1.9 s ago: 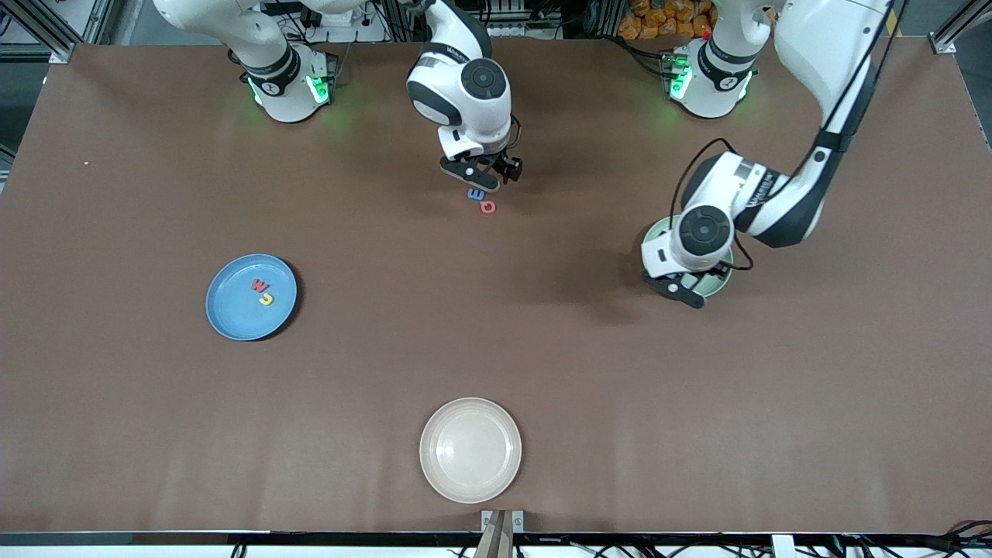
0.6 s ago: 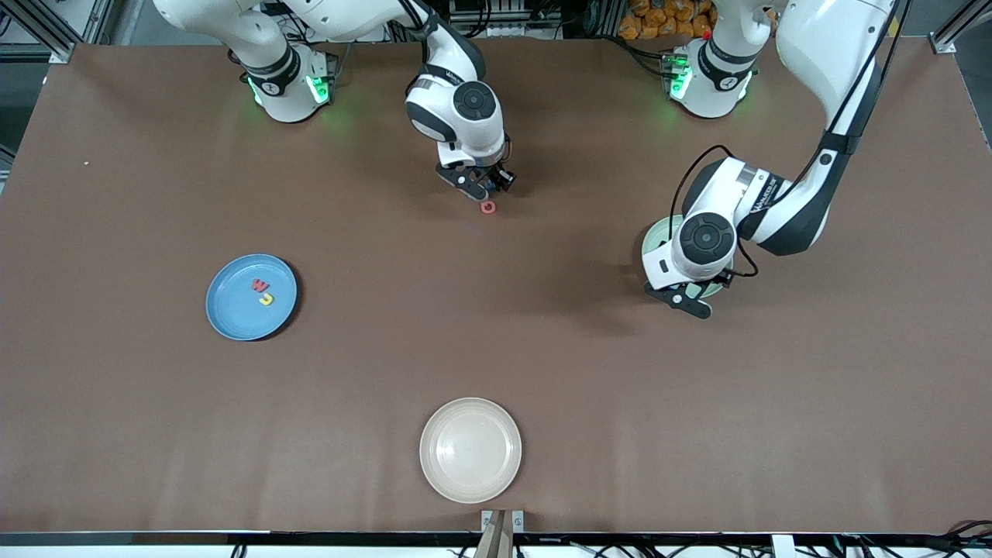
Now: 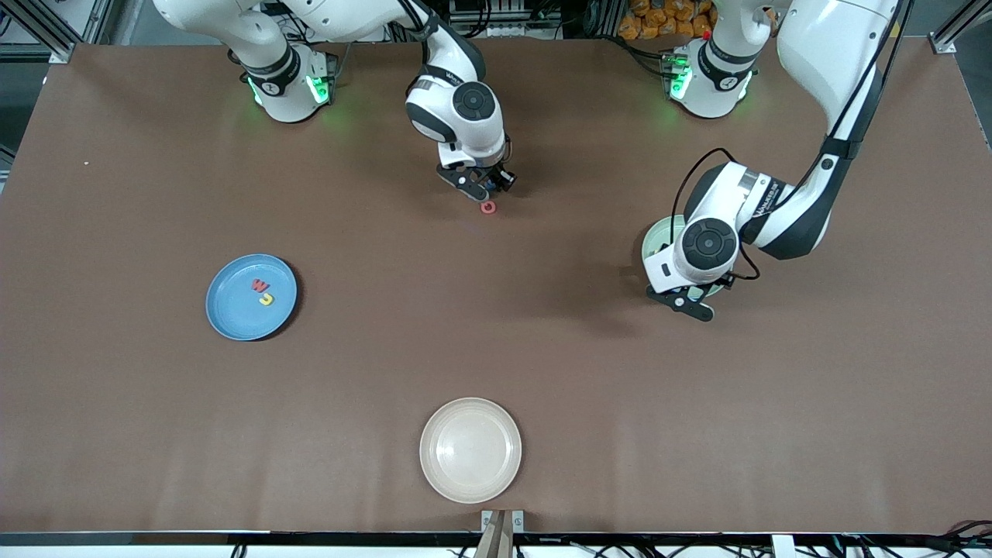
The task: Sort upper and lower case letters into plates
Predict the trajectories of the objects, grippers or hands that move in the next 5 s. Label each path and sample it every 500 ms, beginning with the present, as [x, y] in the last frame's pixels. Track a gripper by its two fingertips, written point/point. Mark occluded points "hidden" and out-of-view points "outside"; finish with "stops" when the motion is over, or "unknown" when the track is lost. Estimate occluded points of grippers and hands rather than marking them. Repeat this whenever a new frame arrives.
robot's left gripper: [672, 263]/[713, 280] [672, 263]/[713, 280] [673, 263]/[714, 280] [675, 264]/[716, 279] [671, 262]/[712, 277] [670, 262]/[711, 277] [634, 256]/[675, 268] [544, 243]/[584, 242] [496, 221]/[534, 209] [464, 208]/[500, 191] [464, 212]/[496, 191]
robot's right gripper: [481, 177]/[499, 189] [483, 179]/[498, 189] [486, 181]/[496, 187] [486, 182]/[496, 188] [485, 188]/[493, 194] [461, 199]/[471, 205] [345, 254]/[356, 260] [246, 277]/[257, 281] [209, 282]/[220, 284] [208, 289]/[237, 294] [193, 286]/[237, 291]

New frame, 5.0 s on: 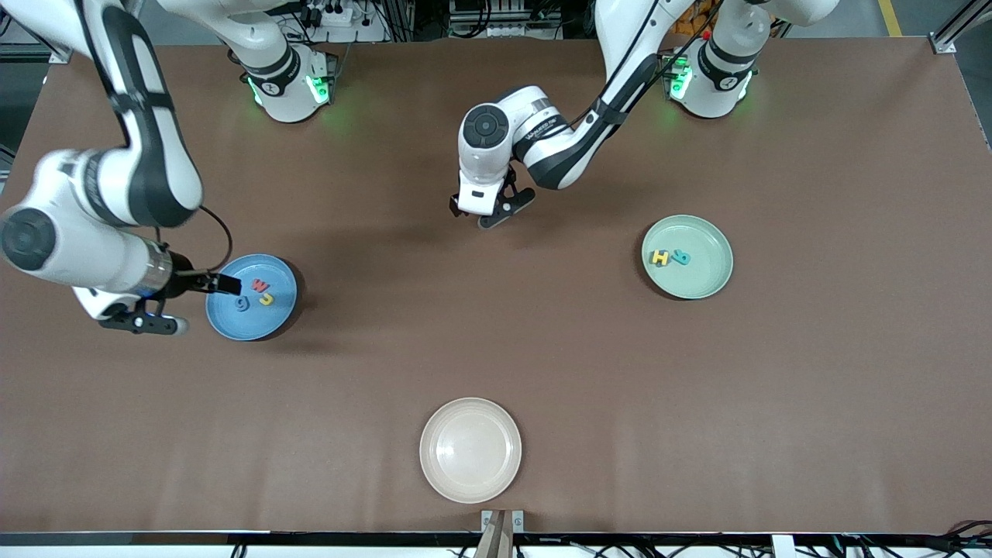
robot's left gripper: [464, 212]/[496, 191] [471, 214]/[500, 193] [475, 214]/[504, 194] [473, 214]/[502, 194] [475, 217]/[503, 198] [474, 216]/[497, 199] [476, 213]/[488, 205] [484, 217]/[495, 209] [512, 235]/[525, 227] [543, 244]/[557, 238] [585, 255]/[602, 251]
robot's right gripper: [192, 285]/[237, 290] [163, 273]/[216, 274] [105, 241]/[162, 242] [77, 215]/[135, 218] [97, 214]/[156, 215] [119, 210]/[181, 207] [127, 208]/[190, 203] [131, 209]/[194, 203] [147, 208]/[209, 201] [237, 195]/[295, 192] [348, 191]/[397, 195]

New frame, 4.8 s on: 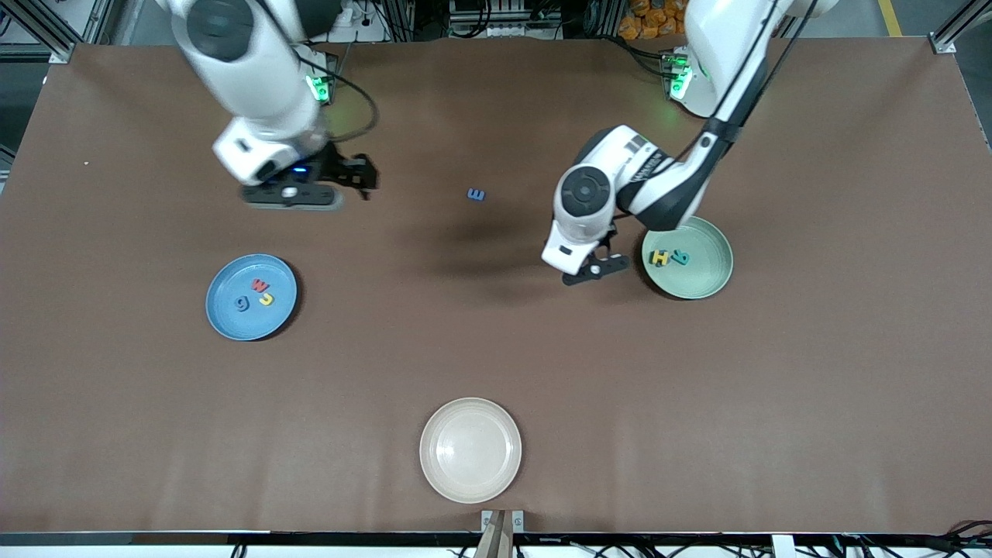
blue letter m: [476, 194] [476, 194] [476, 194] hidden hidden hidden hidden hidden hidden [372, 267] hidden
robot's left gripper: [569, 251]/[585, 246] [606, 260]/[624, 257] [651, 267]/[669, 267] [666, 256]/[682, 255] [688, 249]/[704, 248] [694, 250]/[719, 250] [692, 261]/[736, 262] [751, 277]/[806, 283] [830, 262]/[896, 265] [838, 250]/[905, 253] [828, 248]/[894, 252]
robot's right gripper: [308, 194]/[361, 195] [399, 182]/[442, 188] [437, 177]/[475, 187] [451, 186]/[484, 196] [459, 186]/[488, 196] [461, 188]/[485, 196] [461, 189]/[483, 197] [464, 196]/[478, 201] [429, 228]/[445, 234] [350, 265]/[368, 270] [251, 280]/[270, 284]

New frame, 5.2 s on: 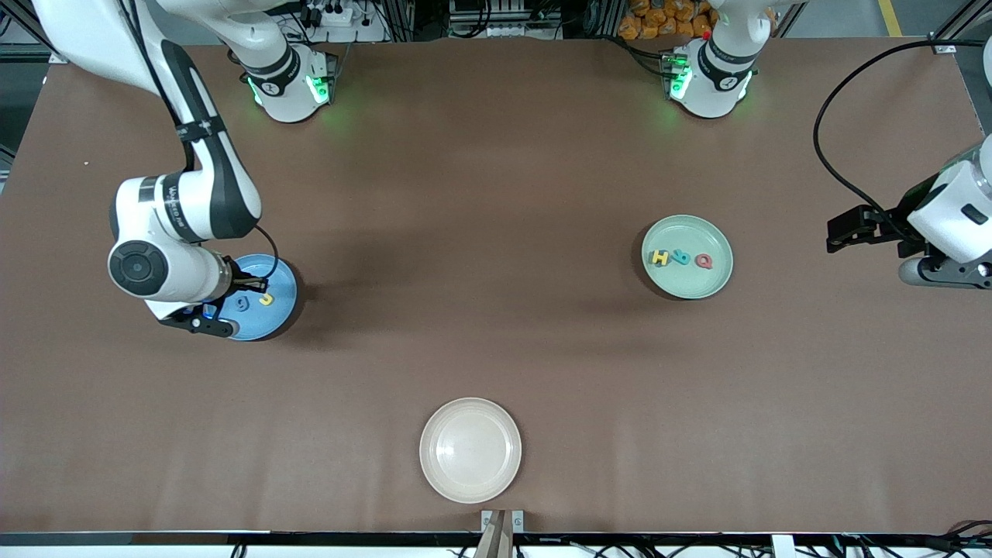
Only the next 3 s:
robot's left gripper: [831, 248]/[897, 252] [845, 237]/[913, 240] [838, 217]/[904, 220] [835, 209]/[901, 213] stops
robot's right gripper: [238, 279]/[256, 283] [237, 278]/[264, 286] [222, 276]/[265, 288] [185, 257]/[233, 266] [117, 222]/[171, 226] [71, 216]/[133, 214] [51, 209]/[116, 204]

